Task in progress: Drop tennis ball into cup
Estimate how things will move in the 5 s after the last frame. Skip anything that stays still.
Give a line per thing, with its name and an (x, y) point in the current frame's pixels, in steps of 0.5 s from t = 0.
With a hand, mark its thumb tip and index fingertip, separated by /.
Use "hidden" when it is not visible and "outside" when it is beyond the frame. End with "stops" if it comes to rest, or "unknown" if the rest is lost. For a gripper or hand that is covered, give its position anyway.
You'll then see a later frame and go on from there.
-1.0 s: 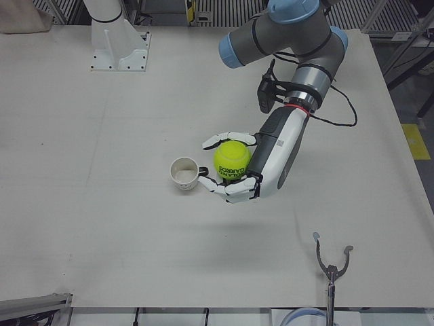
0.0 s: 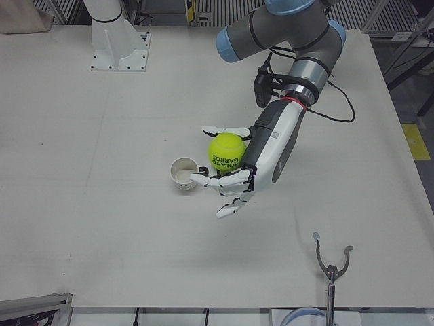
yellow tennis ball: (227, 152) (226, 149) (224, 146) (222, 142) (220, 138) (218, 135) (219, 137) (219, 138) (214, 138) (209, 139) (200, 141)
white robot hand: (203, 129)/(191, 176) (202, 125)/(192, 167) (201, 121)/(193, 157) (200, 117)/(188, 157) (197, 111)/(185, 155) (196, 107)/(183, 152) (197, 109)/(182, 157) (198, 110)/(181, 160) (195, 108)/(179, 159) (192, 105)/(177, 157) (185, 106)/(170, 164)

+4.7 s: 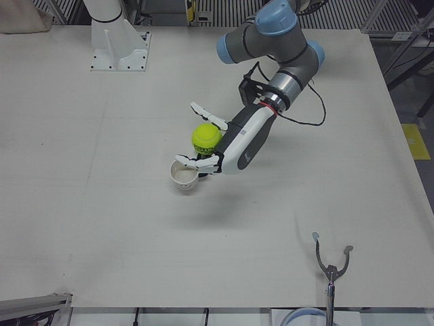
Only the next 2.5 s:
yellow tennis ball: (207, 139) (196, 142) (185, 145) (177, 150) (181, 161) (184, 172)
white robot hand: (191, 104)/(176, 157) (181, 108)/(167, 168) (170, 112)/(158, 179) (163, 114)/(151, 189) (162, 113)/(154, 197) (162, 112)/(157, 205)

